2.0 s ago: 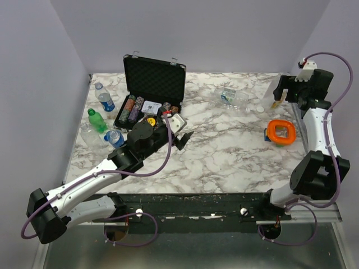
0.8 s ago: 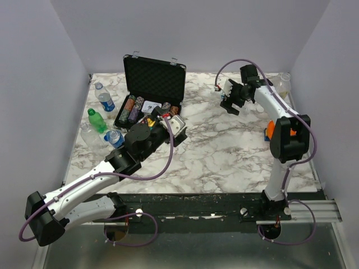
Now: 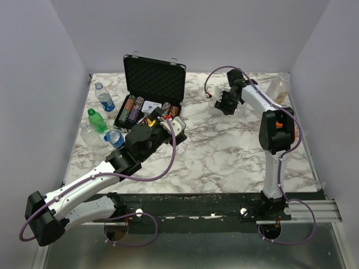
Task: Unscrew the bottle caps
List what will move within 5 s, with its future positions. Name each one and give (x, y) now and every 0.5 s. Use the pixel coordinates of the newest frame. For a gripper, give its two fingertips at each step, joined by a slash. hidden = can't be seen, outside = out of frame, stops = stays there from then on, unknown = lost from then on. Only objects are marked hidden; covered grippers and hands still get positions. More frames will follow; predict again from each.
clear unlabelled plastic bottle: (228, 108) (219, 138) (217, 150) (217, 159) (219, 159) (220, 158) (213, 157) (202, 150) (199, 149) stops
white and blue bottle cap: (246, 112) (238, 141) (237, 153) (238, 159) (242, 159) (243, 158) (236, 153) (223, 145) (222, 144) stops
robot's left gripper: (169, 110)/(184, 126) (174, 115)/(188, 133) (186, 124)/(195, 145) (211, 149)/(207, 168) (215, 146)/(210, 163) (218, 147)/(215, 160) (210, 151)/(209, 159) (200, 147)/(200, 156) (199, 148)/(201, 157) stops
robot's right gripper: (224, 115)/(226, 107) (217, 146)/(217, 136) (217, 147)/(220, 132) (232, 136)/(239, 123) (237, 130)/(245, 121) (241, 130)/(248, 123) (241, 131)/(248, 123) (244, 130)/(253, 117) (226, 140)/(230, 135) (221, 144)/(225, 141) (222, 145)/(223, 143)

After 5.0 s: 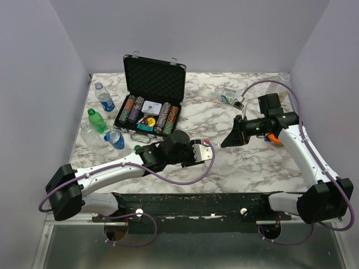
clear unlabelled plastic bottle: (197, 150) (199, 156) (199, 153) (198, 148) (196, 145) (195, 146) (199, 154) (202, 159) (201, 154) (196, 147) (193, 144)
white and blue bottle cap: (219, 146) (221, 151) (221, 147) (219, 142) (218, 139) (218, 139) (222, 148) (227, 155) (224, 150) (219, 140) (215, 134)
robot's left gripper: (198, 150)/(200, 158) (200, 158)/(200, 167) (200, 153)/(201, 161) (198, 145)/(200, 154) (196, 143)/(198, 152) (196, 144)/(198, 152) (203, 158)/(203, 167) (204, 159)/(204, 168) (202, 154)/(202, 163) (196, 144)/(197, 153) (193, 139)/(196, 148)
robot's right gripper: (222, 145)/(223, 143) (222, 153)/(222, 149) (219, 150)/(219, 132) (219, 137)/(229, 133) (216, 139)/(222, 139) (218, 139)/(221, 138) (228, 156)/(227, 150) (229, 159)/(228, 149) (231, 160)/(234, 139) (228, 143)/(234, 128) (217, 133)/(223, 131)

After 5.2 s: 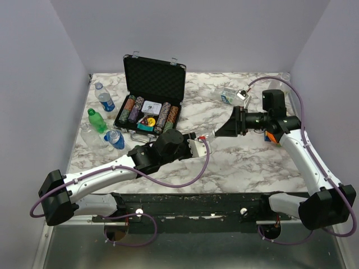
clear unlabelled plastic bottle: (193, 143) (193, 143) (198, 153) (199, 154) (197, 149) (194, 143) (194, 144) (198, 152) (198, 150) (194, 146) (193, 145)
white and blue bottle cap: (214, 133) (216, 134) (221, 147) (222, 148) (219, 143) (214, 134) (216, 135) (221, 146) (221, 145) (218, 139) (216, 137)
robot's left gripper: (193, 138)/(196, 147) (193, 139)/(195, 147) (199, 153)/(200, 162) (202, 159)/(202, 168) (196, 145)/(198, 154) (193, 139)/(195, 148) (193, 139)/(195, 148) (200, 154)/(200, 163) (199, 150)/(200, 159) (196, 145)/(198, 154) (195, 141)/(198, 150)
robot's right gripper: (215, 133)/(220, 132) (216, 135)/(217, 134) (222, 151)/(221, 145) (223, 158)/(221, 140) (218, 137)/(226, 126) (212, 134)/(220, 133) (214, 135)/(217, 133) (223, 151)/(222, 145) (222, 154)/(220, 139) (221, 140)/(226, 126) (216, 135)/(224, 132)

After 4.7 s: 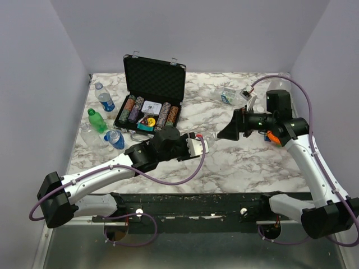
clear unlabelled plastic bottle: (193, 144) (194, 145) (195, 147) (198, 152) (197, 151) (195, 146) (194, 142) (194, 144) (199, 155) (198, 151) (196, 145)
white and blue bottle cap: (216, 136) (216, 137) (217, 139) (222, 146) (221, 146) (218, 139) (215, 132) (216, 133) (224, 136) (241, 130) (254, 124)
robot's left gripper: (195, 142)/(198, 151) (195, 141)/(197, 150) (196, 144)/(198, 153) (201, 149)/(202, 159) (199, 152)/(199, 161) (195, 141)/(197, 150) (194, 138)/(197, 147) (194, 139)/(197, 148) (201, 156)/(201, 165) (197, 151)/(197, 161) (195, 143)/(196, 152)
robot's right gripper: (218, 135)/(227, 130) (215, 135)/(220, 133) (218, 142)/(219, 138) (224, 148)/(222, 141) (225, 155)/(221, 134) (219, 137)/(228, 127) (215, 131)/(221, 129) (215, 134)/(217, 132) (224, 143)/(222, 135) (230, 137)/(232, 131) (253, 125)/(258, 122)

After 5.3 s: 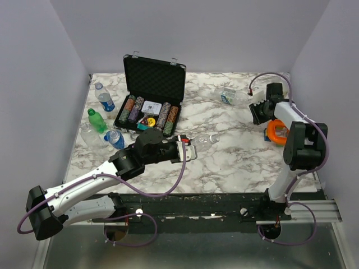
clear unlabelled plastic bottle: (196, 145) (196, 145) (196, 142) (198, 140) (203, 146) (204, 145) (218, 136) (249, 117) (278, 99) (278, 101) (279, 106)
robot's left gripper: (195, 142)/(196, 152) (195, 142)/(196, 152) (197, 142)/(199, 152) (202, 139)/(204, 149) (206, 144)/(208, 153) (206, 146)/(208, 155) (198, 130)/(204, 152) (181, 118)/(194, 137) stops
robot's right gripper: (255, 123)/(260, 120) (254, 124)/(262, 120) (242, 128)/(251, 110) (222, 156)/(217, 133) (214, 155)/(208, 134) (209, 148)/(207, 141) (219, 138)/(219, 130) (269, 107)/(275, 103) (284, 99)/(291, 96) (282, 100)/(288, 97) (279, 104)/(285, 102)

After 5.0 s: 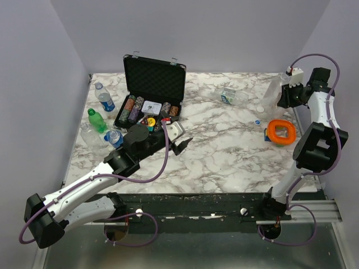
clear bottle with blue-green label: (231, 96) (231, 96) (231, 96) (231, 96) (231, 96) (231, 96) (231, 96) (229, 110) (226, 132) (228, 153) (228, 156)
robot's left gripper: (180, 118)/(193, 137) (180, 118)/(193, 137) (180, 118)/(193, 137) (178, 117)/(192, 136) (172, 112)/(187, 128) (171, 114)/(186, 130) (172, 115)/(186, 131) (172, 115)/(187, 130) (179, 118)/(192, 136) (200, 156)/(202, 179) (200, 150)/(206, 170)
robot's right gripper: (279, 104)/(285, 102) (275, 107)/(288, 102) (281, 99)/(298, 91) (272, 92)/(287, 79) (238, 102)/(247, 88) (229, 98)/(238, 85) (228, 104)/(234, 92) (226, 99)/(230, 92) (225, 134)/(228, 126) (228, 161)/(228, 151) (226, 164)/(226, 153)

